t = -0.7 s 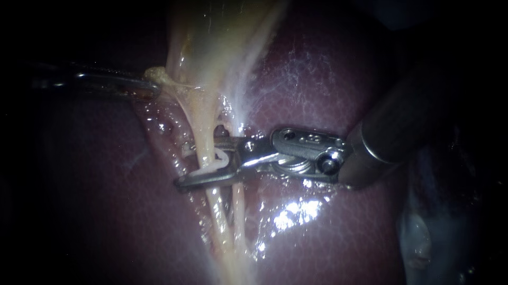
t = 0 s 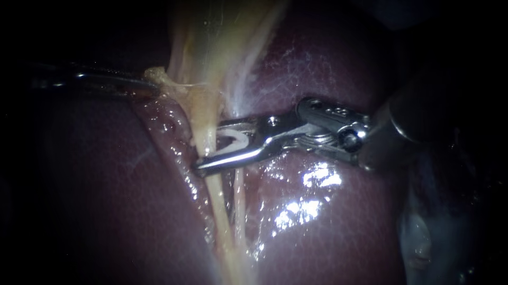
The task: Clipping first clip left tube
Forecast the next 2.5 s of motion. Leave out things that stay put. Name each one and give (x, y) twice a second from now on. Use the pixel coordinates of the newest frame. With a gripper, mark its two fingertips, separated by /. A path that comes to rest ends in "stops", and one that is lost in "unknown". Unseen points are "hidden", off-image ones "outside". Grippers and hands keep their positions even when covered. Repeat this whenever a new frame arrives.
white surgical clip: (222, 146) (208, 163) (213, 179) (210, 193) (207, 207) (205, 221)
right gripper: (194, 170)/(192, 138) (185, 187)/(177, 154) (190, 205)/(183, 176) (184, 216)/(179, 193) (179, 228)/(176, 210) (174, 239)/(173, 226)

